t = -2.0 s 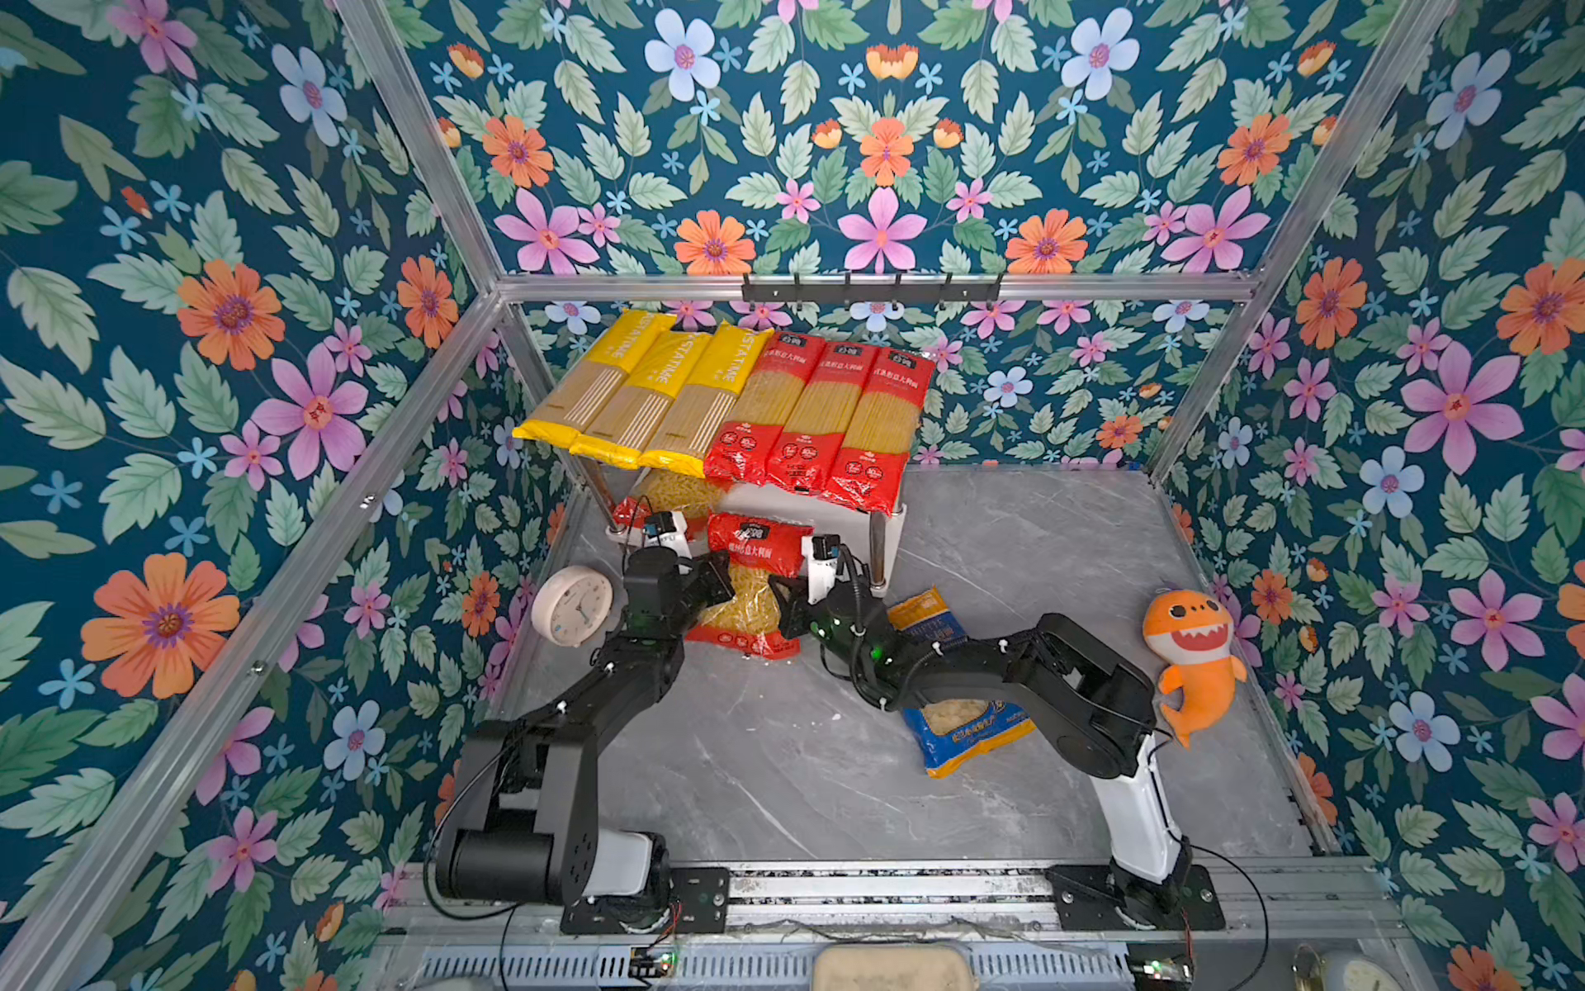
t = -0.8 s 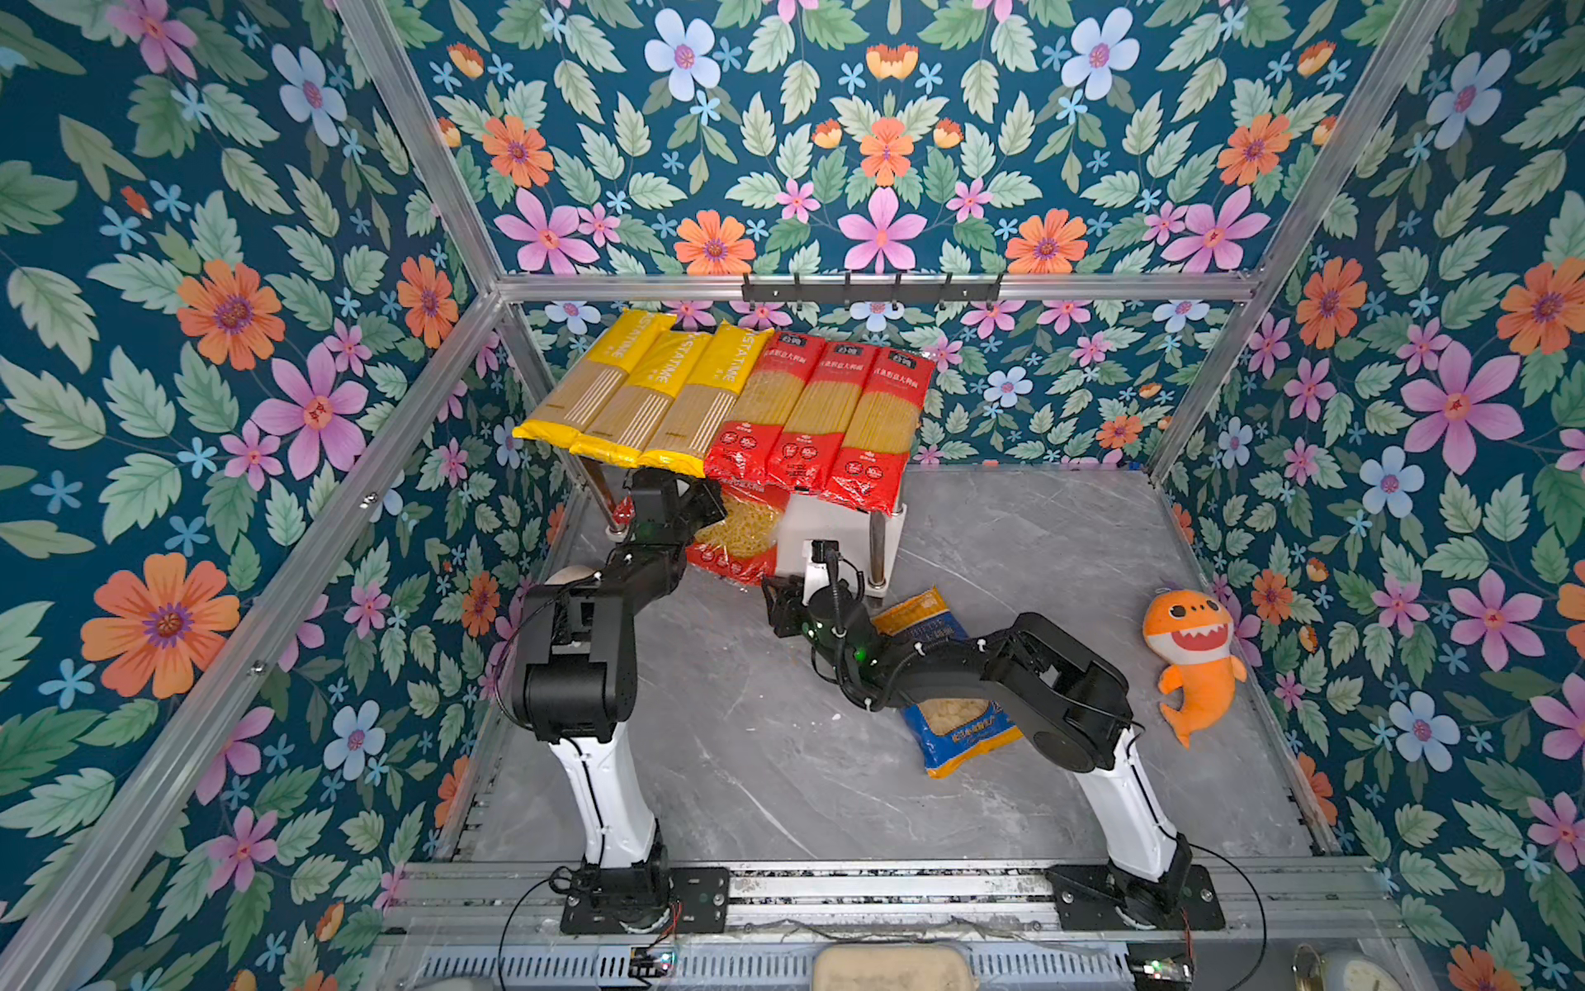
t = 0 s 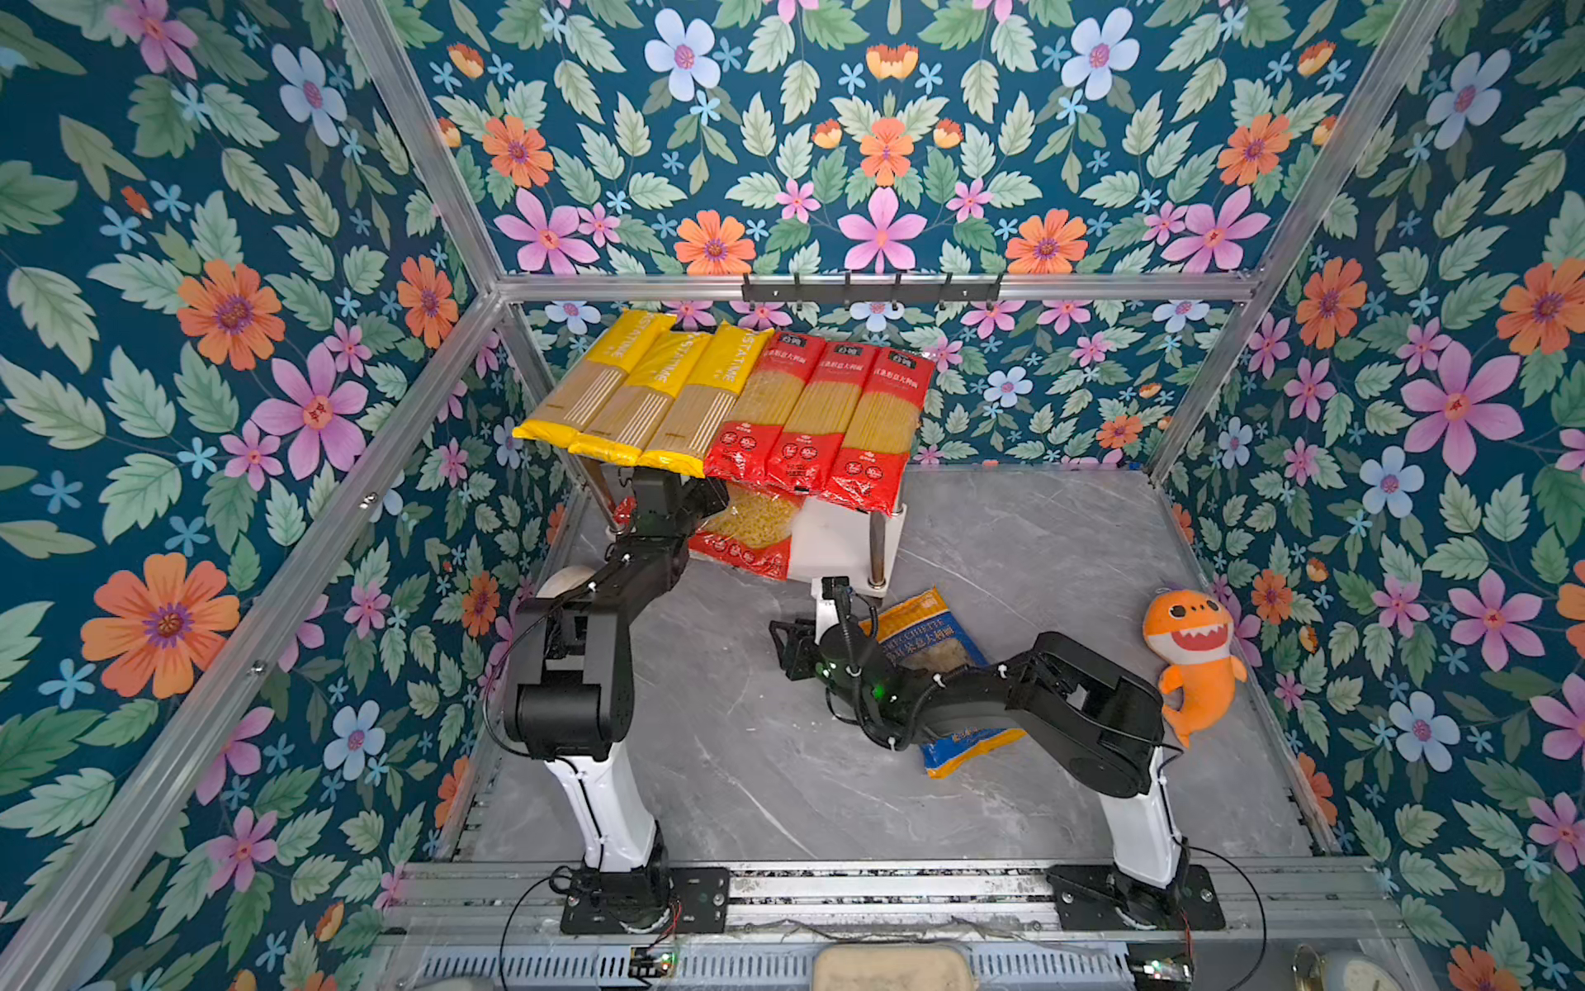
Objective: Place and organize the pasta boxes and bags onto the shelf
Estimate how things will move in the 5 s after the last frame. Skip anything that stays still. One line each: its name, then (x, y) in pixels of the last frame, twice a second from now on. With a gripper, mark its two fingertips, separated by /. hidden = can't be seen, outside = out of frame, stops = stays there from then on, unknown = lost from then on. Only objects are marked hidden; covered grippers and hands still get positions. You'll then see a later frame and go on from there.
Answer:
robot's left gripper: (700, 477)/(720, 469) (686, 550)/(714, 531) (711, 572)/(729, 547) (727, 555)/(736, 539) (756, 541)/(756, 541) (751, 544)/(752, 542) (735, 542)/(735, 540) (748, 548)/(748, 546) (732, 545)/(733, 543) (723, 546)/(730, 533) (705, 576)/(719, 555)
robot's right gripper: (773, 624)/(796, 621) (797, 635)/(819, 633) (811, 635)/(833, 633) (815, 636)/(837, 634) (814, 637)/(836, 636) (814, 635)/(836, 634) (812, 635)/(834, 633) (811, 637)/(833, 635) (811, 638)/(833, 637) (815, 642)/(837, 640) (854, 655)/(878, 653)

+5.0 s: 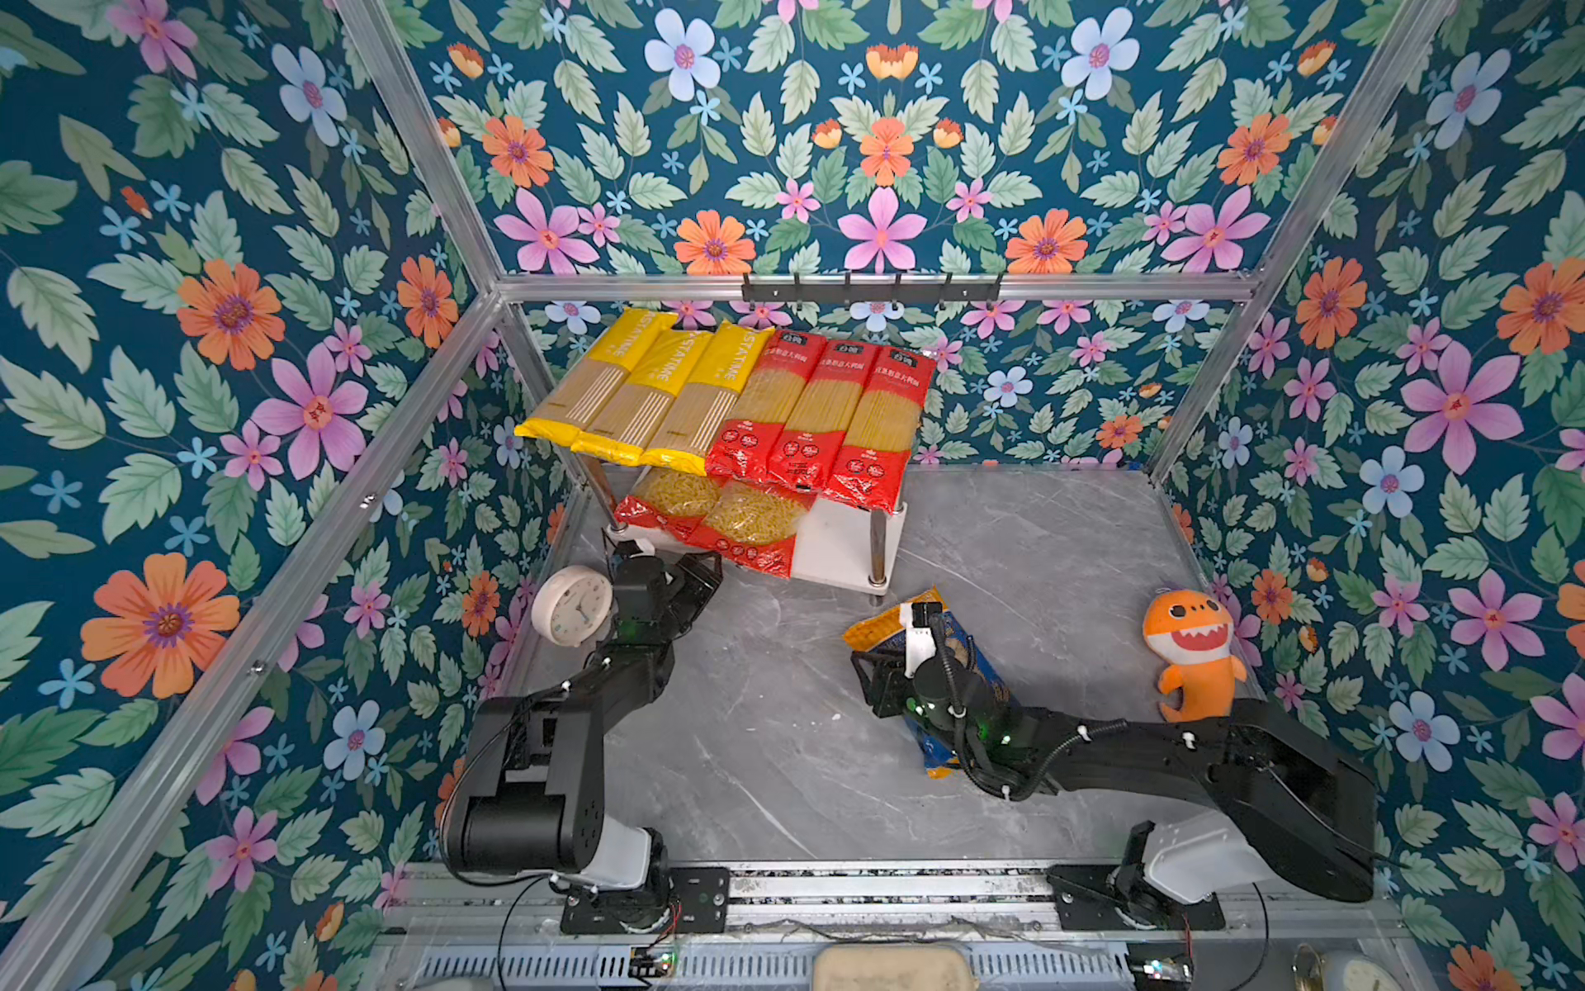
blue pasta bag: (939, 681) (939, 681) (934, 684) (873, 700) (869, 701) (865, 701) (846, 697) (820, 681) (799, 640) (798, 594) (805, 552)
robot's left gripper: (705, 576)/(719, 555) (769, 632)/(794, 617) (813, 676)/(846, 665) (788, 670)/(821, 658) (813, 688)/(842, 680) (832, 687)/(845, 684) (829, 680)/(830, 680) (805, 665)/(806, 665) (787, 629)/(787, 629) (792, 581)/(792, 581) (780, 531)/(780, 531)
robot's right gripper: (854, 655)/(878, 653) (971, 651)/(1000, 663) (950, 669)/(981, 682) (910, 695)/(941, 706) (919, 675)/(948, 689) (894, 687)/(916, 695) (874, 690)/(890, 697) (852, 674)/(871, 683) (854, 674)/(873, 684) (858, 670)/(877, 679) (876, 675)/(896, 684)

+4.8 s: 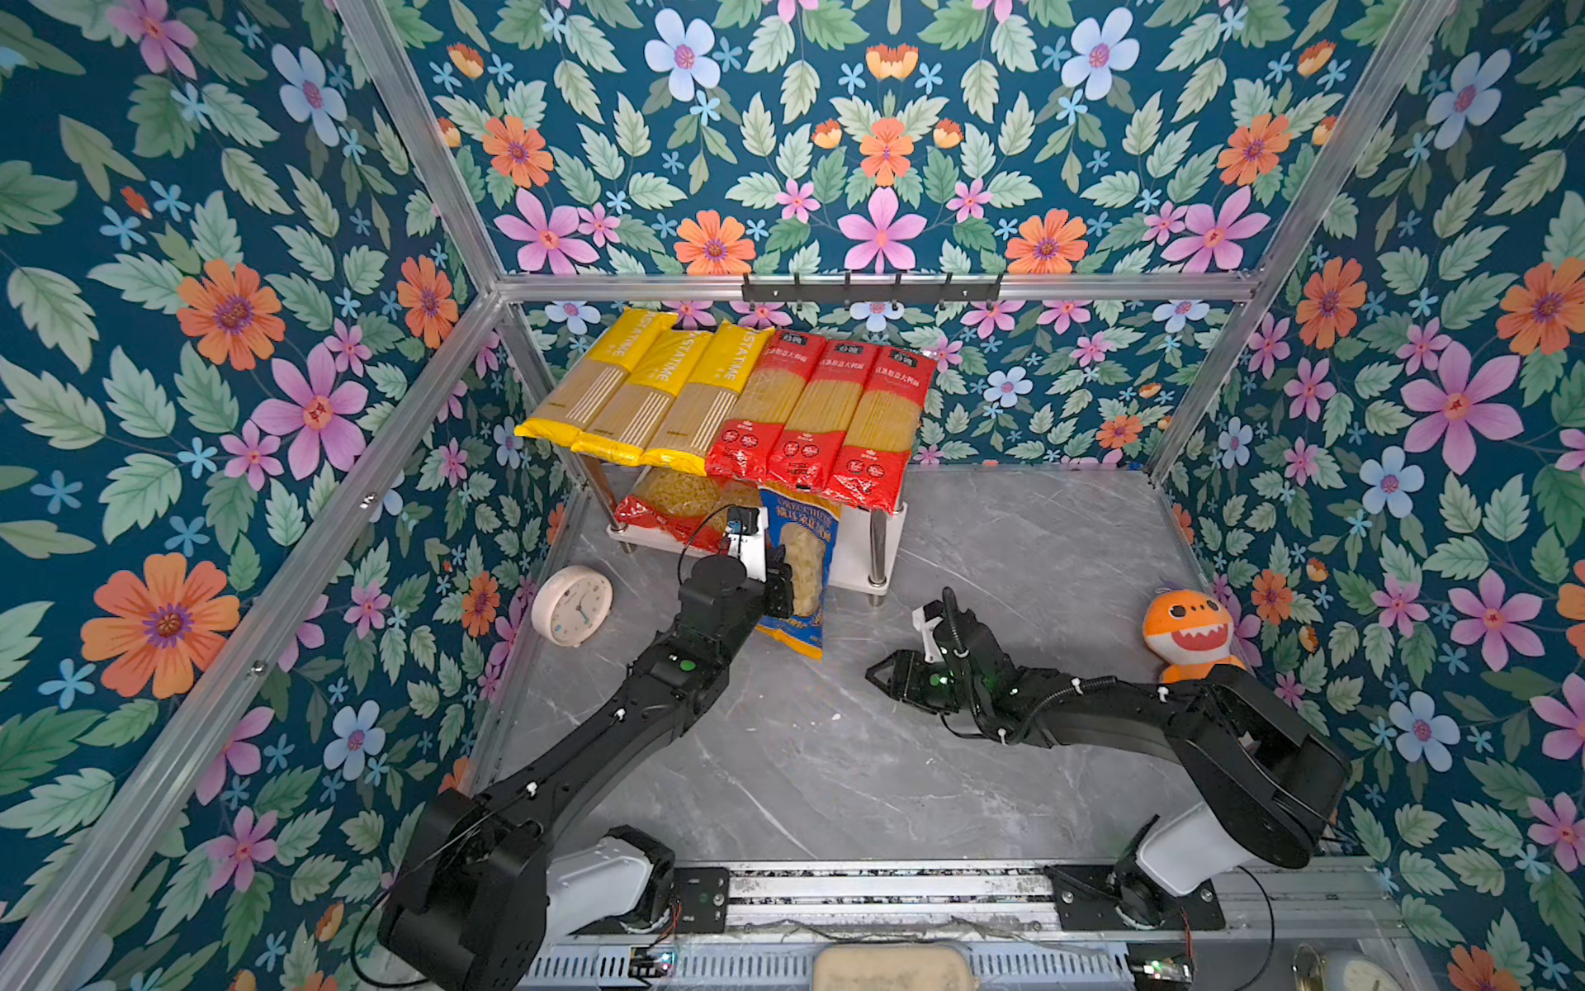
blue pasta bag: (800, 560) (815, 535) (829, 530) stops
robot's left gripper: (783, 548)/(784, 548) (796, 514)/(796, 514) (801, 507)/(802, 507) (819, 496)/(819, 496) (802, 499)/(816, 500) (824, 511)/(827, 511) (780, 538)/(811, 539) (745, 607)/(778, 608) (683, 640)/(732, 637) (610, 647)/(667, 632) (616, 625)/(671, 612)
robot's right gripper: (868, 675)/(888, 683) (889, 674)/(910, 683) (904, 669)/(927, 675) (915, 613)/(934, 620) (906, 579)/(919, 587) (906, 576)/(918, 584) (935, 586)/(953, 591) (978, 622)/(1019, 626) (1012, 642)/(1076, 647) (1093, 627)/(1160, 648) (1080, 615)/(1144, 632)

